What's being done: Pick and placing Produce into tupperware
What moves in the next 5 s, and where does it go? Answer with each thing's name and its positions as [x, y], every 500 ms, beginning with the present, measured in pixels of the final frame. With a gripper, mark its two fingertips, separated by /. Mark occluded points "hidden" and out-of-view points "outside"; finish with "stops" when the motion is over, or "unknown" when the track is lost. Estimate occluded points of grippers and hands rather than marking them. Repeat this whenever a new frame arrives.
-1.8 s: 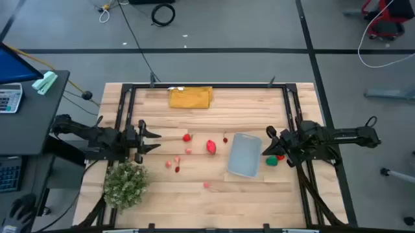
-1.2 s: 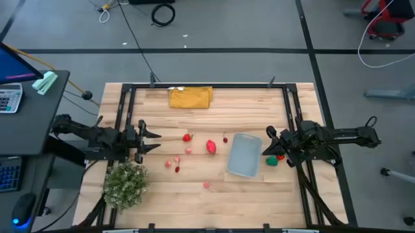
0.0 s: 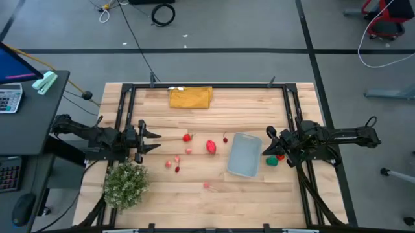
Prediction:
robot's left gripper: [161, 137]/[161, 145] [161, 137]/[161, 145] [161, 137]/[160, 144] [161, 136]/[159, 144] [160, 136]/[159, 143] [162, 139]/[160, 144] [162, 138]/[161, 143] [154, 118]/[154, 125] [150, 113]/[150, 119] stops
robot's right gripper: [263, 154]/[263, 154] [263, 154]/[263, 154] [263, 154]/[263, 154] [263, 154]/[263, 154] [263, 154]/[262, 154] [259, 136]/[259, 136] [258, 128]/[259, 128] [258, 130]/[258, 128] [249, 130]/[249, 123] [257, 139]/[258, 133] [271, 162]/[270, 156]

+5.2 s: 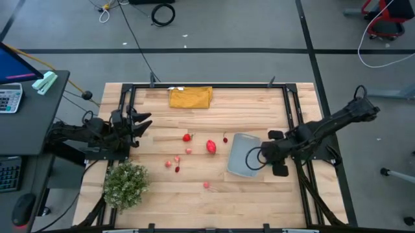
green toy pepper: hidden hidden hidden hidden hidden hidden hidden [266, 165] [261, 170] [254, 171] [245, 165]
robot's right gripper: [266, 163]/[266, 157] [262, 169]/[263, 161] [272, 168]/[273, 156] [274, 168]/[275, 156] [273, 167]/[274, 158] [273, 170]/[274, 160] [271, 170]/[273, 162] [268, 174]/[270, 166] [263, 181]/[264, 173] [255, 186]/[254, 178] [242, 166]/[242, 156]

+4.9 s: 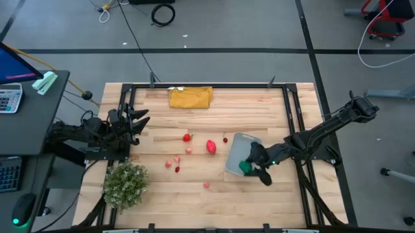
green toy pepper: [245, 167] [243, 159] [242, 157] [244, 161] stops
robot's right gripper: [243, 174]/[241, 164] [242, 166]/[242, 156] [240, 160]/[241, 149] [238, 154]/[241, 145] [246, 154]/[249, 146] [268, 173]/[272, 166] [270, 177]/[274, 169] [266, 175]/[272, 167] [271, 172]/[273, 163] [283, 163]/[283, 153] [281, 162]/[282, 152]

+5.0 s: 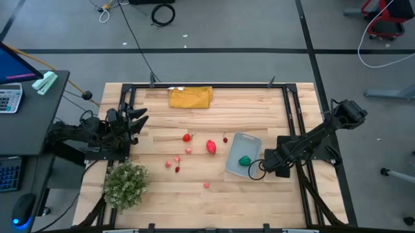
robot's right gripper: [281, 162]/[282, 152] [283, 163]/[284, 154] [274, 169]/[277, 160] [264, 176]/[271, 173] [284, 173]/[292, 173] [285, 165]/[292, 165] [281, 162]/[288, 161] [271, 154]/[277, 153] [268, 149]/[274, 147] [263, 145]/[269, 140] [260, 142]/[266, 137]

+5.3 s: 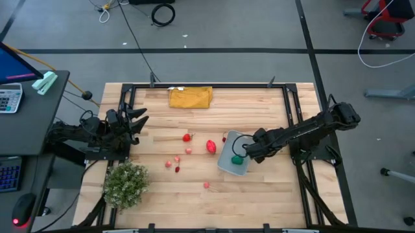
red toy tomato: hidden hidden hidden hidden hidden [251, 131] [238, 143] [228, 151] hidden [229, 155] [229, 155]
robot's left gripper: [147, 109]/[149, 116] [147, 109]/[149, 116] [147, 109]/[149, 116] [147, 109]/[149, 116] [147, 109]/[149, 116] [147, 109]/[149, 116] [147, 109]/[149, 116] [150, 112]/[151, 118] [146, 109]/[147, 115] [150, 100]/[152, 108] [184, 117]/[188, 124]
robot's right gripper: [266, 147]/[272, 142] [270, 146]/[276, 142] [267, 145]/[274, 141] [269, 144]/[274, 141] [271, 143]/[271, 143] [261, 135]/[261, 135] [230, 145]/[230, 145] [233, 154]/[233, 154] [231, 151]/[234, 145] [237, 129]/[240, 122] [255, 115]/[259, 107]

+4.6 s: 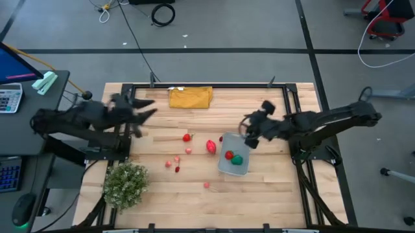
red toy strawberry: [187, 137] [187, 137] [186, 137] [184, 137] [183, 138] [182, 138] [182, 137] hidden [229, 140] hidden [233, 143]
robot's left gripper: [158, 103]/[161, 110] [187, 120]/[191, 126] [191, 129]/[194, 135] [192, 131]/[194, 137] [192, 131]/[195, 137] [193, 134]/[193, 134] [200, 131]/[200, 132] [228, 127]/[228, 127] [239, 143]/[239, 143] [238, 141]/[238, 144] [218, 134]/[218, 139]
robot's right gripper: [242, 123]/[245, 116] [256, 114]/[259, 107] stops

